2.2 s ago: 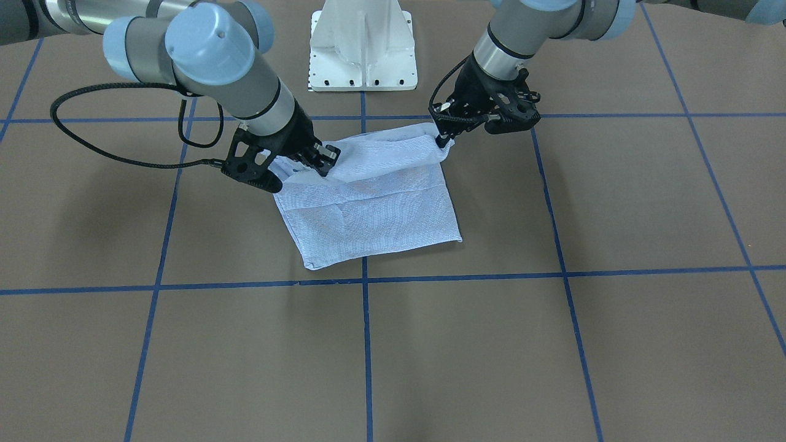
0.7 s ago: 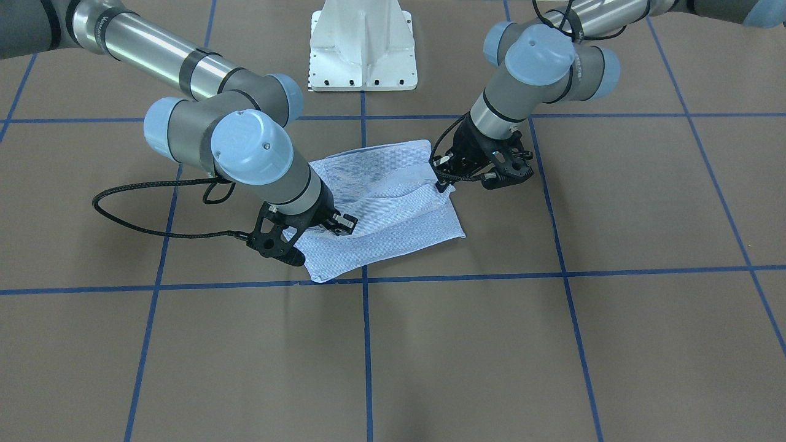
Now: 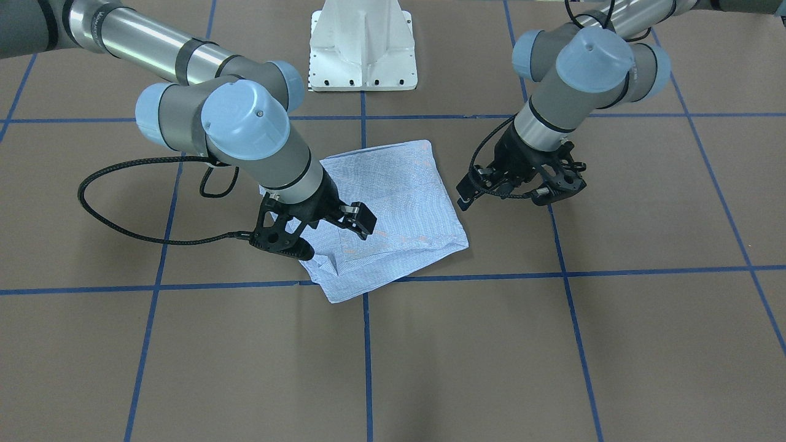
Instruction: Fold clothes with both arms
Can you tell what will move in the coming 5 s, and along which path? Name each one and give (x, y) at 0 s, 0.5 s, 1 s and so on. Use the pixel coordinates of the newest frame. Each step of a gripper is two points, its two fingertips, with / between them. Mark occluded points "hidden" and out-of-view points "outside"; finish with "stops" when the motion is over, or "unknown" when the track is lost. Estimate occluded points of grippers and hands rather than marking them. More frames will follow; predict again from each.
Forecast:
robot's left gripper: (498, 197)/(462, 207) (558, 216)/(518, 221) (691, 240)/(640, 238) outside/(777, 214) outside outside outside outside outside stops
robot's right gripper: (362, 235)/(317, 225) (296, 271)/(246, 267) (132, 302)/(71, 306) outside outside outside outside outside outside outside outside

